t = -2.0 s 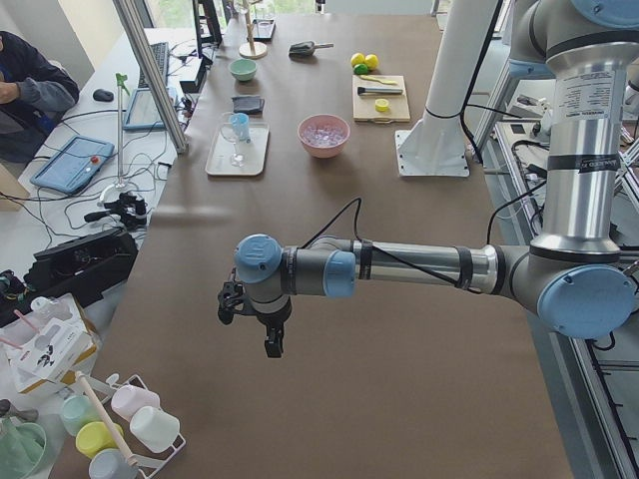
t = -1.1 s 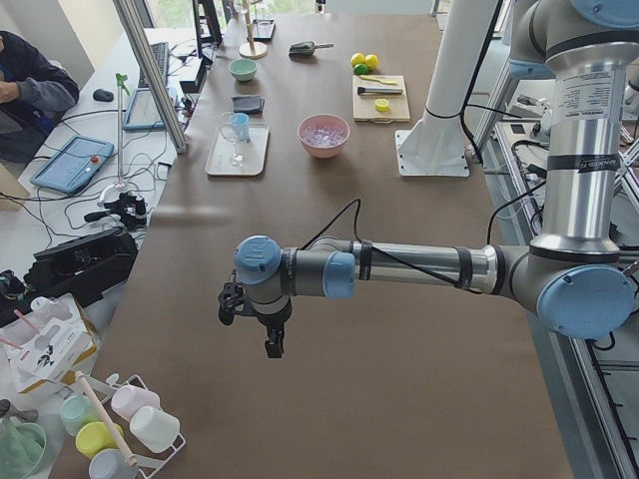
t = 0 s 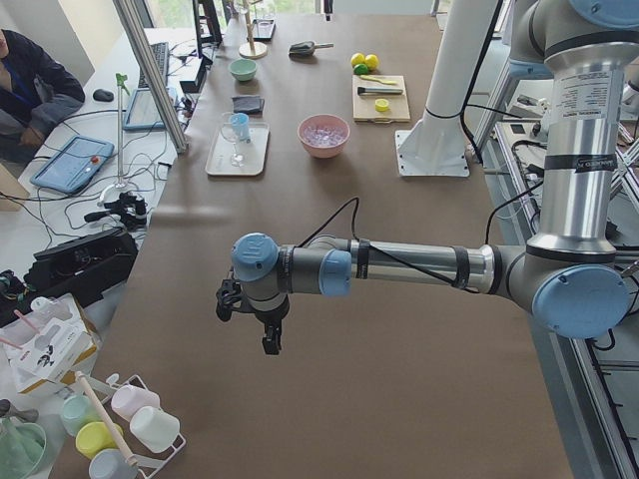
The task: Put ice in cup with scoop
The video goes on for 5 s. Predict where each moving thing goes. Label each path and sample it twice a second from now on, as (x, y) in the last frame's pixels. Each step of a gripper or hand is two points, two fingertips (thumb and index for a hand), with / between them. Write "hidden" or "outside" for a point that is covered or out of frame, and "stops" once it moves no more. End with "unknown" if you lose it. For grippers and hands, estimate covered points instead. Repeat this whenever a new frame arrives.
metal scoop: (306, 49) (306, 49) (306, 49) (306, 49) (306, 49) (306, 49) (300, 44) (295, 40) (293, 39) (299, 43) (306, 49)
human hand: (24, 135)/(21, 144) (25, 135)/(22, 144) (26, 135)/(24, 145) (27, 136)/(25, 146) (27, 136)/(25, 146) (27, 137)/(25, 147) (27, 137)/(25, 147) (27, 137)/(25, 147) (23, 129)/(21, 139) (11, 106)/(9, 116) (2, 89)/(0, 99)
robot's left gripper: (277, 348)/(281, 312) (276, 335)/(283, 303) (263, 292)/(276, 264) (272, 243)/(292, 224) (291, 210)/(312, 197) (298, 198)/(320, 187) (304, 191)/(326, 183) (319, 181)/(341, 176) (321, 169)/(343, 166) (326, 167)/(348, 165) (326, 164)/(348, 161)
robot's right gripper: (330, 29)/(332, 22) (334, 42)/(335, 33) (328, 47)/(329, 38) (328, 51)/(329, 43) (327, 54)/(327, 46) (325, 56)/(326, 49) (326, 55)/(326, 53) (322, 48)/(322, 46) (309, 43)/(308, 41) (310, 38)/(307, 36) (317, 40)/(313, 39)

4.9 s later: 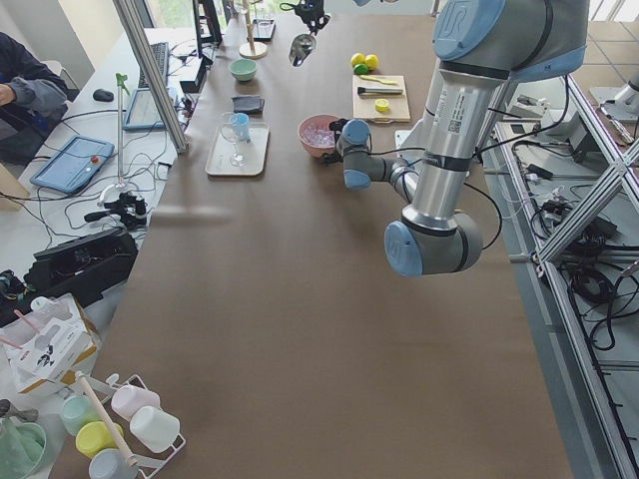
metal scoop: (304, 47) (313, 56) (317, 72) (318, 88) (318, 98) (320, 102) (323, 106) (323, 110) (321, 117) (318, 121) (317, 124)
robot's right gripper: (316, 39)/(312, 37) (321, 40)/(316, 39) (321, 49)/(316, 49) (317, 62)/(312, 62) (318, 67)/(313, 68) (323, 70)/(318, 71) (327, 75)/(322, 76) (327, 81)/(322, 81) (327, 87)/(322, 87) (326, 94)/(321, 94) (325, 101)/(320, 101)

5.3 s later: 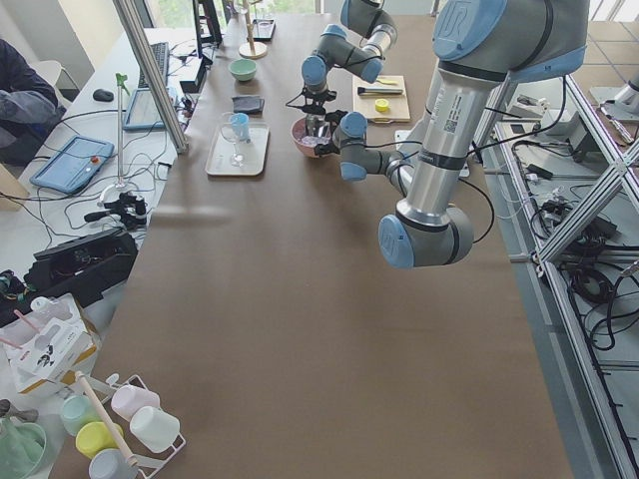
metal scoop: (316, 126) (314, 126) (314, 124) (314, 121) (314, 120) (316, 114) (320, 107) (323, 100) (311, 91) (296, 83) (274, 75)
robot's left gripper: (320, 155)/(341, 153) (318, 156)/(340, 154) (305, 161)/(327, 159) (301, 165)/(323, 163) (296, 164)/(317, 161) stops
robot's right gripper: (324, 104)/(320, 104) (324, 109)/(319, 108) (326, 109)/(321, 108) (327, 109)/(322, 107) (326, 112)/(322, 110) (328, 114)/(324, 112) (331, 111)/(326, 109) (334, 103)/(329, 101) (330, 99)/(326, 97) (314, 89)/(310, 87) (298, 79)/(295, 76)

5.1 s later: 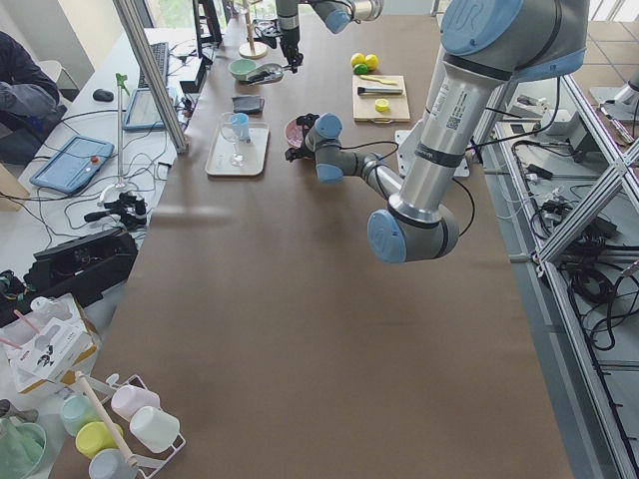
metal scoop: (268, 73) (263, 80) (258, 88) (255, 93) (254, 95) (252, 95) (253, 90) (259, 68) (268, 51) (285, 45) (302, 40)
human hand: outside outside outside outside outside outside outside outside (10, 108)/(7, 117) (23, 111)/(20, 120) (35, 115)/(32, 124)
robot's left gripper: (290, 161)/(311, 159) (274, 177)/(297, 173) (259, 224)/(283, 211) (240, 283)/(259, 258) (234, 314)/(250, 284) (248, 335)/(259, 300) (262, 350)/(268, 315) (260, 358)/(266, 322) (262, 361)/(267, 325) (272, 372)/(275, 335) (273, 373)/(276, 337)
robot's right gripper: (296, 76)/(293, 73) (290, 77)/(288, 74) (286, 80)/(284, 77) (284, 82)/(282, 79) (283, 81)/(281, 78) (280, 79)/(278, 76) (279, 78)/(277, 75) (283, 57)/(281, 54) (304, 36)/(303, 33) (316, 30)/(316, 28) (327, 43)/(327, 41)

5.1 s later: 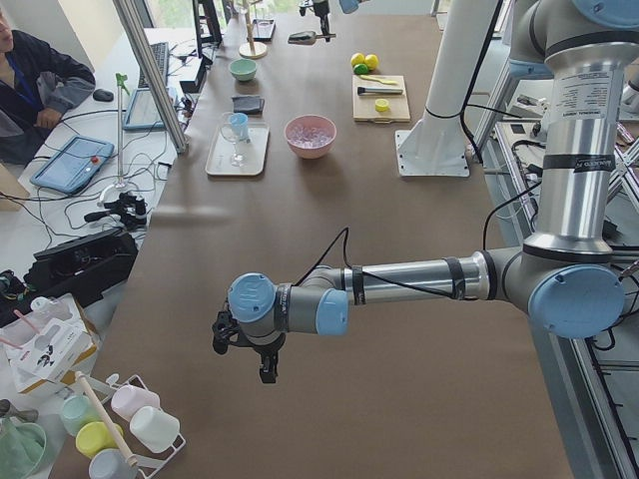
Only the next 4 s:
metal scoop: (307, 38) (307, 43) (307, 48) (307, 53) stops
robot's right gripper: (329, 46)/(329, 44) (330, 52)/(330, 50) (328, 56)/(328, 54) (329, 60)/(329, 58) (329, 62)/(329, 60) (323, 57)/(324, 51) (309, 18)/(311, 10) outside outside

